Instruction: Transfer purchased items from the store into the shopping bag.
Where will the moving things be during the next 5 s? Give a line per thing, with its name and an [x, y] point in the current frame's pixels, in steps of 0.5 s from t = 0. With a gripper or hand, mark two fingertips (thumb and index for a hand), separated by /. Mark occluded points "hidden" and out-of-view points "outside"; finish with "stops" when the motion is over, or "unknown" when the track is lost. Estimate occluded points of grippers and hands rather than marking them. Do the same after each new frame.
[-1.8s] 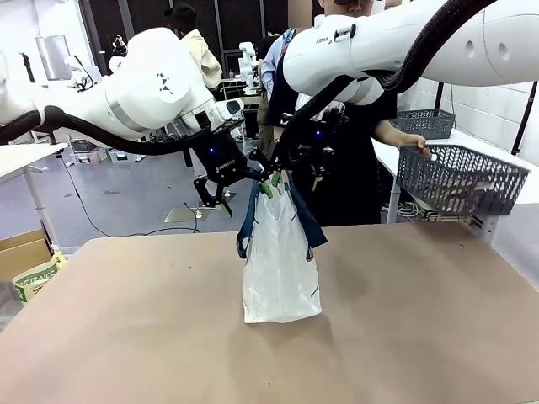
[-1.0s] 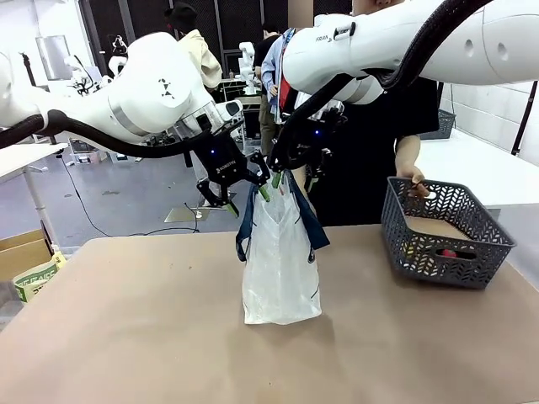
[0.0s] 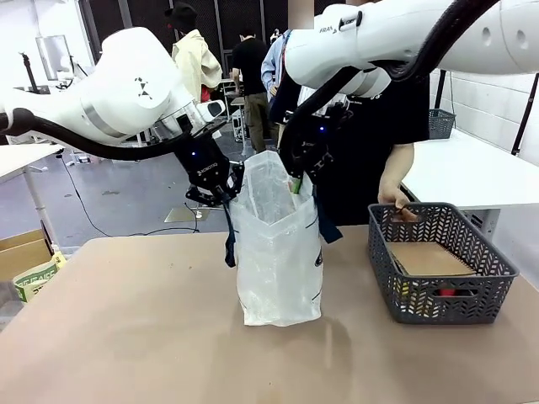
translucent white shopping bag with navy handles: [278, 242] [272, 242] [266, 245] [265, 244] [267, 240] stops
brown spiral notebook: [430, 261] [431, 265] [432, 266] [432, 266] [428, 263] [416, 210] [381, 163] [334, 170] [322, 167] [315, 169] [318, 170]
yellow utility knife: hidden hidden hidden hidden hidden hidden [425, 268] [425, 268] [425, 268] [447, 274] [449, 249]
black stapler: hidden hidden hidden hidden [458, 283] [457, 282] [456, 282] [456, 282] [456, 282] [456, 282] [450, 263]
hand on the left: outside [295, 197]/[287, 209] [295, 198]/[287, 209] [294, 198]/[286, 210] [292, 196]/[285, 208] [333, 167]/[328, 179] [356, 144]/[354, 156] [320, 147]/[319, 159] [305, 147]/[303, 157] [296, 151]/[298, 159] [300, 150]/[300, 158]
hand on the right: [398, 206]/[415, 218] [398, 208]/[414, 222] [405, 187]/[425, 209] [417, 221]/[451, 238] [425, 250]/[457, 257] [413, 193]/[433, 198] [384, 134]/[394, 147] [386, 187]/[396, 200] [426, 274]/[444, 271] [442, 281]/[467, 280] [438, 257]/[462, 264]
robot's left gripper: [237, 216]/[236, 216] [217, 221]/[217, 221] [195, 228]/[195, 228] [193, 225]/[193, 225] [202, 221]/[202, 221] stops
robot's right gripper: [298, 194]/[297, 194] [319, 197]/[318, 197] [326, 201]/[325, 201] [326, 199]/[325, 199] [322, 195]/[322, 195] stops

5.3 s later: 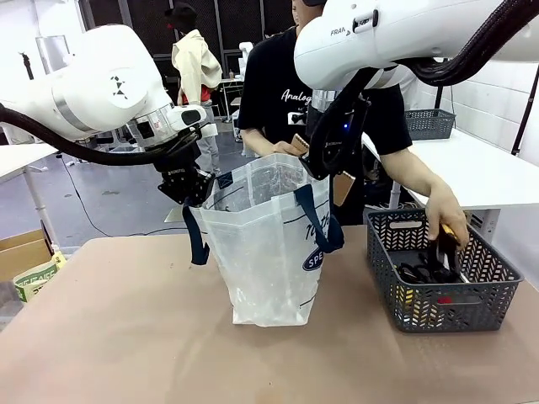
brown spiral notebook: [321, 169] [290, 151] [275, 171] [260, 190] [258, 247] [257, 265] stops
yellow utility knife: [447, 230] [403, 165] hidden hidden hidden hidden [257, 167] [266, 253] [270, 287] stops
black stapler: [446, 248] [391, 171] hidden hidden hidden [262, 126] [246, 192] [261, 268] [266, 299] stops
black scissors: [419, 276] [419, 276] [419, 276] [419, 276] [419, 276] [419, 276] [419, 276] [419, 276] [419, 276] [419, 276] [419, 254]
hand on the left: [304, 148]/[303, 157] [270, 127]/[281, 144] [267, 143]/[278, 155] [264, 159]/[275, 167] [254, 155]/[260, 165] [239, 110]/[240, 125] [250, 126]/[249, 140] [275, 137]/[277, 148] [331, 155]/[333, 169] [393, 225]/[396, 239] [412, 230]/[418, 244]
hand on the right: [432, 238]/[454, 250] [384, 157]/[389, 178] [362, 149]/[365, 166] [341, 141]/[342, 154] [318, 123]/[315, 139] [267, 109]/[266, 129] [248, 126]/[251, 143] [262, 117]/[255, 133] [364, 142]/[366, 161] [409, 227]/[425, 239] [426, 262]/[447, 269]
robot's left gripper: [206, 219]/[205, 219] [206, 215]/[205, 215] [207, 209]/[206, 209] [206, 209]/[206, 209] [199, 206]/[199, 206] [199, 206]/[199, 206] [199, 206]/[199, 206] [200, 208]/[199, 208] [197, 208]/[197, 209] [196, 207]/[195, 207] [193, 207]/[192, 207]

